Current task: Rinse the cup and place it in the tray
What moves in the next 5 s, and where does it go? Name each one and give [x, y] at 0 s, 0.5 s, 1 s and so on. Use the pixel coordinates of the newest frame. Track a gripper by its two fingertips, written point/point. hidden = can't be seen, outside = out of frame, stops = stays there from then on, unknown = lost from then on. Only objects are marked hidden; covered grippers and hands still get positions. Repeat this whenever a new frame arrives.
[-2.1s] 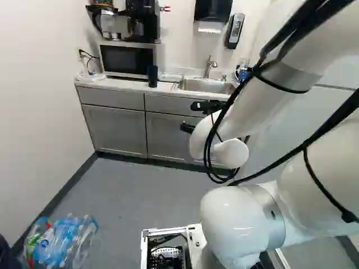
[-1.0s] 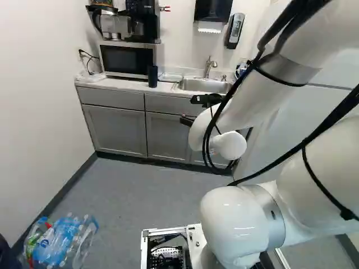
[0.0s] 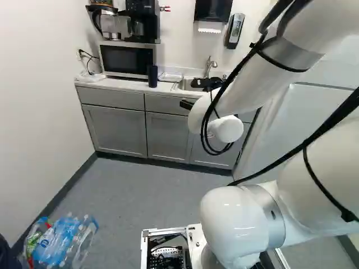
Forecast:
robot gripper: [183, 101]/[213, 104] [183, 92]/[213, 96] [183, 87]/[213, 90] [183, 81]/[213, 84] [183, 75]/[213, 78] [183, 71]/[213, 73] [183, 66]/[213, 68] [183, 61]/[213, 63] [183, 56]/[213, 59] [183, 52]/[213, 54] [183, 47]/[213, 49]

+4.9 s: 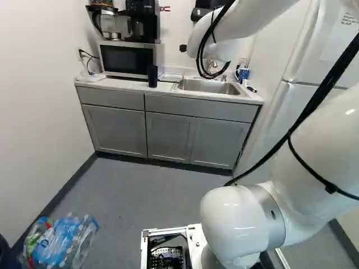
dark blue cup: [153, 76] [153, 76] [153, 76] [150, 77] [149, 77] [145, 79] [139, 80] [131, 82] [124, 85] [118, 86] [117, 87]
metal faucet handle: [209, 59] [209, 59] [209, 59] [207, 59] [207, 59] [206, 59] [204, 59] [202, 59] [201, 60] [201, 60] [205, 61]

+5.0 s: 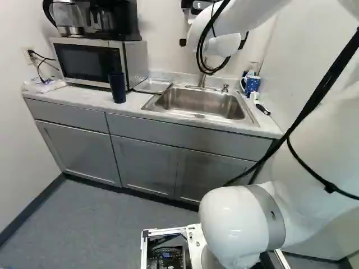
robot gripper: [183, 43]/[213, 45] [183, 43]/[213, 45] [182, 44]/[213, 46] [183, 49]/[211, 50] [184, 54]/[211, 55] [184, 58]/[209, 60] [183, 59]/[208, 61] [183, 57]/[207, 59] stops

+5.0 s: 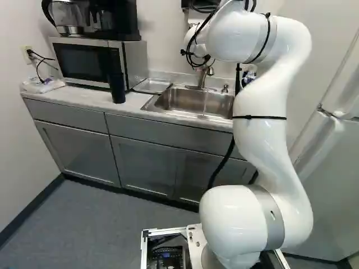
robot gripper: [183, 54]/[206, 57] [183, 54]/[208, 57] [185, 52]/[210, 55] [189, 49]/[215, 52] [196, 49]/[223, 52] [201, 54]/[228, 57] [204, 62]/[230, 65] [205, 70]/[231, 73] [205, 79]/[232, 81] [204, 83]/[231, 85] [203, 84]/[229, 86]

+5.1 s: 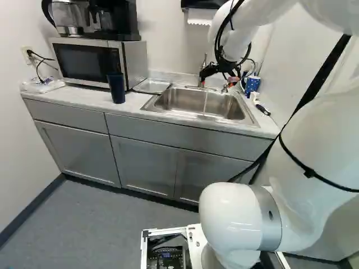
robot gripper: [203, 85]/[229, 86] [194, 85]/[220, 86] [184, 84]/[210, 85] [175, 84]/[201, 84] [166, 84]/[191, 84] [156, 84]/[182, 83] [147, 84]/[172, 82] [136, 85]/[162, 82] [126, 86]/[153, 82] [116, 87]/[144, 82] [110, 87]/[139, 84]

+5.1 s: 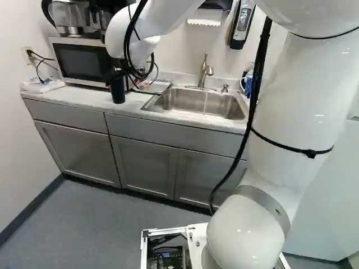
robot gripper: [109, 87]/[138, 84] [107, 87]/[136, 86] [106, 87]/[135, 86] [105, 86]/[135, 86] [103, 86]/[134, 87] [103, 87]/[134, 88] [103, 88]/[134, 89] [103, 89]/[134, 90] [105, 91]/[132, 92] [110, 90]/[127, 91] [112, 86]/[129, 87]

